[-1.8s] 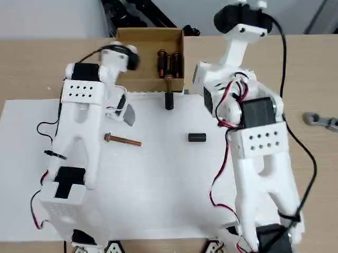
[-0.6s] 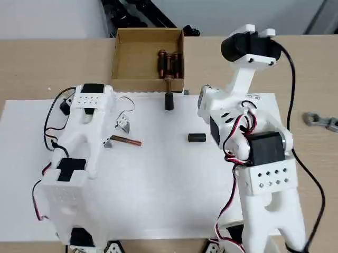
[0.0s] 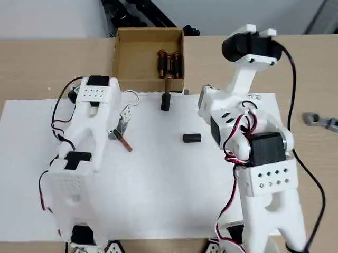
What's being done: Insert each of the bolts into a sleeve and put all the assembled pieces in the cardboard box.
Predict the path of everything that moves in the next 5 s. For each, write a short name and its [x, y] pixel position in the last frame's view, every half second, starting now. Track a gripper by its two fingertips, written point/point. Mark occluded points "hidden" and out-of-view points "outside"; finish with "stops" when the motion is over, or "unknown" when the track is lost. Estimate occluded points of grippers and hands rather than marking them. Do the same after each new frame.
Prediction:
copper bolt: [123, 140] [115, 112] [107, 92] [90, 86] [84, 98] [80, 108] [80, 108] [81, 109] [83, 112] stops
left gripper: [120, 135]/[114, 138] [114, 106]/[108, 109] [109, 86]/[102, 89] [93, 81]/[86, 82] [89, 96]/[80, 97] [85, 109]/[74, 109] [85, 109]/[75, 109] [87, 111]/[76, 111] [88, 115]/[78, 114] stops
right gripper: [202, 99]/[207, 97] [201, 99]/[206, 99] [184, 103]/[193, 106] [183, 116]/[193, 127] [180, 123]/[192, 137] [178, 129]/[190, 145] [177, 130]/[190, 147] [177, 130]/[191, 146] [178, 128]/[191, 144] [179, 128]/[191, 144] [181, 129]/[192, 144]

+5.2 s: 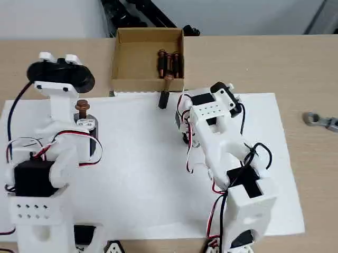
copper bolt: [83, 112] [82, 106] [83, 101] [101, 88] [127, 75] [150, 70] [159, 64] [158, 69] [161, 75] [161, 87] [162, 98]
black sleeve: [191, 137] [195, 142] hidden [192, 108] [169, 111] [163, 114] [163, 115] [163, 116] [164, 116] hidden hidden
left gripper: [88, 115]/[78, 114] [87, 108]/[77, 107] [88, 101]/[78, 101] [108, 86]/[97, 84] [135, 73]/[123, 73] [158, 67]/[145, 65] [167, 64]/[155, 62] [167, 71]/[154, 70] [169, 75]/[156, 74] [169, 85]/[157, 84] [170, 95]/[158, 93]
right gripper: [183, 130]/[193, 144] [189, 140]/[199, 145] [183, 123]/[195, 123] [183, 109]/[197, 106] [161, 112]/[175, 105] [154, 115]/[168, 107] [153, 116]/[166, 106] [154, 116]/[168, 106] stops

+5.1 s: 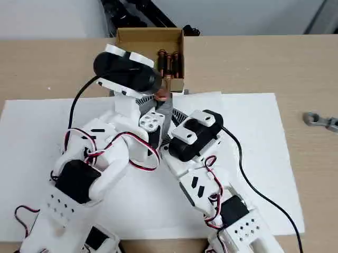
copper bolt: [162, 101] [163, 93] [165, 49] [165, 51] [161, 58] [158, 64] [155, 70] stops
black sleeve: hidden [164, 100] [165, 55] [163, 53] [159, 59] [155, 66] [151, 71] stops
left gripper: [170, 98]/[158, 95] [154, 95]/[131, 91] [93, 97]/[87, 96] [86, 114]/[81, 113] [91, 128]/[87, 127] [97, 142]/[93, 140] [102, 152]/[98, 151] stops
right gripper: [156, 117]/[170, 108] [155, 101]/[169, 92] [156, 52]/[171, 51] [157, 53]/[170, 50] [160, 52]/[173, 48] [164, 52]/[176, 47] [170, 59]/[182, 54] [189, 99]/[198, 95] [207, 139]/[215, 136] [218, 163]/[224, 162] [218, 164]/[224, 163]

